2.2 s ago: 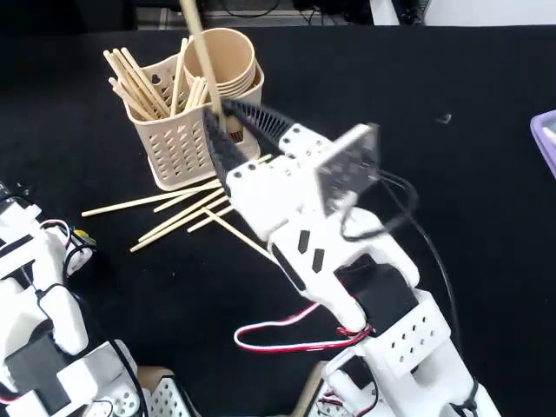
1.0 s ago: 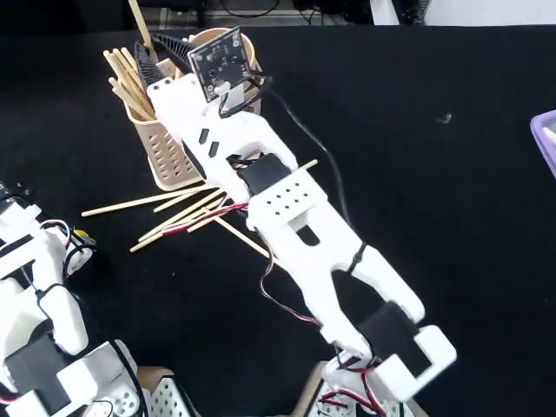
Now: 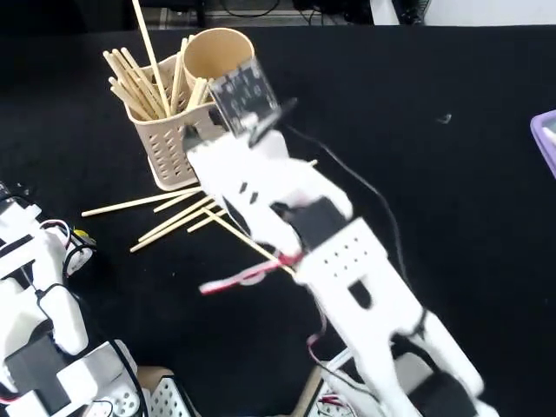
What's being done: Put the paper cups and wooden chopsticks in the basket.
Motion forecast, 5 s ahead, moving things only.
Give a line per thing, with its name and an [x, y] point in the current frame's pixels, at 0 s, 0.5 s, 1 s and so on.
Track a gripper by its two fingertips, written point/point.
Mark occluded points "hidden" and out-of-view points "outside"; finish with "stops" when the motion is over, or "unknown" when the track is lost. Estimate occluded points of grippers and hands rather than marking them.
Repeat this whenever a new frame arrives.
wooden chopstick: [260, 250] [260, 250] [260, 250] [249, 262] [243, 264] [230, 243] [203, 192] [174, 90] [162, 39] [164, 73] [165, 98]
right gripper: [188, 127]/[214, 113] [221, 211]/[246, 195] [237, 248]/[259, 231] [234, 266]/[252, 250] [232, 265]/[242, 256] [222, 245]/[229, 238] [201, 198]/[210, 192] [170, 97]/[181, 91] [153, 35]/[166, 29] [145, 26]/[170, 19] [130, 19]/[164, 11]

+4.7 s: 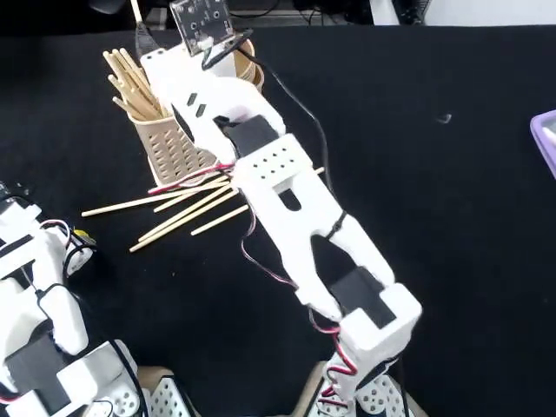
wooden chopstick: [258, 201] [258, 201] [258, 201] [258, 201] [258, 201] [258, 201] [258, 201] [258, 201] [260, 205] [263, 209] [270, 221]
wooden chopstick: [197, 214] [197, 214] [197, 214] [197, 214] [197, 214] [197, 214] [197, 214] [197, 214] [204, 222] [210, 230] [212, 242]
wooden chopstick: [202, 202] [202, 202] [202, 202] [202, 202] [202, 202] [202, 202] [202, 202] [202, 202] [210, 212] [217, 222] [224, 232]
right gripper: [140, 23]/[174, 16] [123, 16]/[158, 9] [124, 19]/[158, 10] [142, 36]/[175, 26] [193, 80]/[222, 66] [203, 137]/[233, 122] [196, 224]/[221, 207] [186, 207]/[226, 208] [200, 213]/[228, 219] [214, 220]/[231, 229] [226, 241]/[240, 229]

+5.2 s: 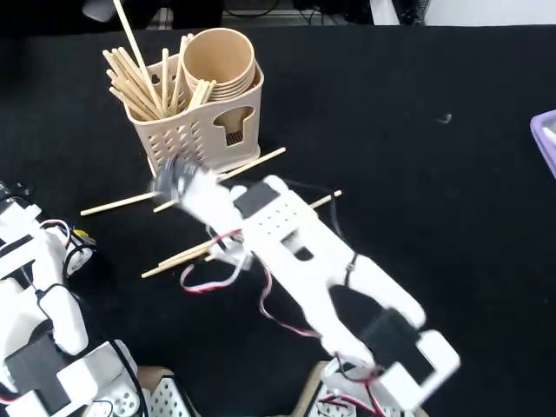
wooden chopstick: [273, 226] [275, 228] [278, 232] [284, 248] [289, 264] [294, 277] [294, 276] [294, 275] [294, 276] [294, 280] [294, 285]
wooden chopstick: [212, 248] [213, 250] [214, 253] [216, 253] [219, 253] [222, 250] [226, 236] [231, 222] [227, 223] [218, 234] [205, 234]
wooden chopstick: [227, 235] [226, 238] [225, 243] [227, 245] [228, 246] [230, 245] [231, 232] [232, 219] [229, 220] [224, 231] [211, 233]
left gripper: [76, 254]/[85, 248] [76, 254]/[85, 248] [76, 254]/[85, 248] [76, 254]/[85, 248] [76, 254]/[85, 248] [76, 254]/[85, 248] [76, 254]/[85, 248] [76, 254]/[85, 248] [64, 257]/[73, 252] [44, 263]/[52, 259] [30, 265]/[36, 261]
right gripper: [231, 250]/[245, 228] [242, 255]/[242, 228] [235, 248]/[235, 237] [228, 251]/[228, 240] [222, 253]/[222, 242] [217, 253]/[217, 242] [215, 242]/[216, 230] [213, 230]/[215, 218] [213, 231]/[216, 220] [214, 239]/[218, 230] [209, 238]/[214, 231]

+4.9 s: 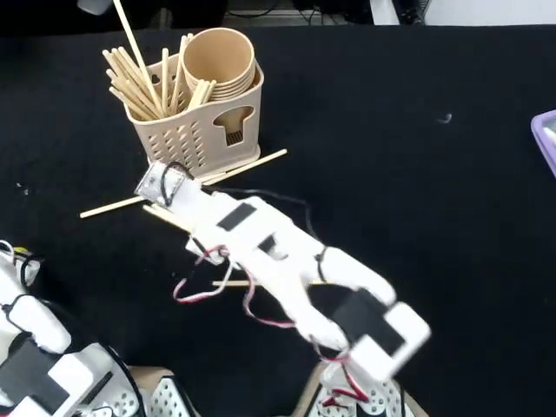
wooden chopstick: [294, 282] [295, 290] [295, 290] [295, 290] [295, 290] [295, 290] [295, 290] [295, 290] [289, 282] [252, 225] [163, 81]
wooden chopstick: [211, 242] [188, 168] [175, 43] [170, 33] [175, 60] [177, 92] stops
wooden chopstick: [219, 240] [191, 168] [179, 43] [174, 33] [178, 60] [176, 92] stops
left gripper: [28, 268]/[35, 264] [32, 260]/[39, 255] [30, 257]/[37, 253] stops
right gripper: [215, 246]/[220, 238] [188, 173]/[198, 167] [167, 49]/[186, 40] [152, 14]/[171, 10] [162, 26]/[185, 18] [192, 96]/[226, 82] [220, 226]/[245, 206] [234, 297]/[246, 277] [236, 284]/[243, 271] [217, 210]/[226, 203] [164, 47]/[181, 39]

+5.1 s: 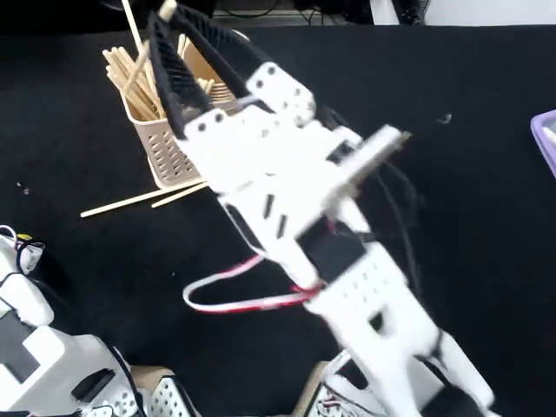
wooden chopstick: [145, 52] [158, 77] [159, 96] stops
wooden chopstick: [154, 195] [154, 195] [154, 195] [154, 195] [155, 195] [157, 196] [158, 197] [163, 198] [166, 198] [166, 198] [171, 203]
left gripper: [29, 255]/[36, 251] [29, 255]/[36, 251] [28, 253]/[39, 248] [47, 206]/[72, 200] [79, 188]/[113, 181] [111, 198]/[149, 193] [103, 204]/[138, 198] [105, 211]/[139, 205] [107, 207]/[144, 202] [97, 193]/[137, 184] [115, 206]/[151, 200]
right gripper: [154, 14]/[172, 6] [161, 34]/[192, 20] [230, 128]/[264, 115] [297, 201]/[325, 195] [320, 212]/[348, 208] [334, 208]/[361, 208] stops

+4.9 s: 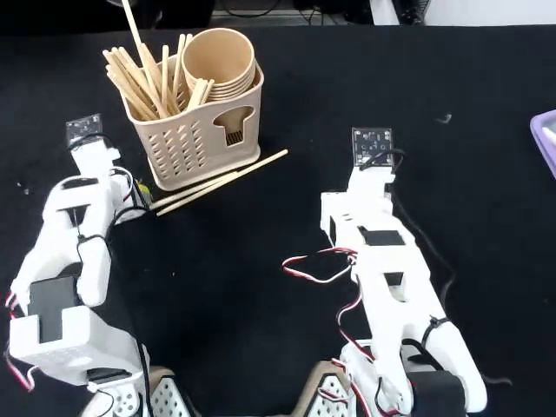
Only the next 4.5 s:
wooden chopstick: [145, 62] [146, 62] [158, 63] stops
wooden chopstick: [164, 102] [165, 102] [180, 103] stops
wooden chopstick: [160, 98] [161, 98] [175, 99] stops
wooden chopstick: [168, 96] [169, 96] [182, 97] stops
wooden chopstick: [175, 92] [176, 92] [189, 92] stops
wooden chopstick: [168, 200] [182, 216] [195, 243] [195, 243] [195, 243] [195, 243] [196, 243] [198, 244] [189, 245] [186, 255]
wooden chopstick: [222, 182] [228, 190] [239, 202] [239, 202] [239, 202] [239, 202] [235, 203] [224, 205] [222, 215] [223, 222]
beige plastic basket: [196, 124] [197, 124] [210, 123] stops
left gripper: [111, 203]/[148, 196] [129, 217]/[165, 217] [141, 248]/[174, 251] [162, 243]/[202, 255] [179, 237]/[215, 252] [191, 233]/[223, 249] [199, 231]/[220, 243] [204, 231]/[211, 236] [196, 234]/[202, 239] [195, 243]/[201, 248]

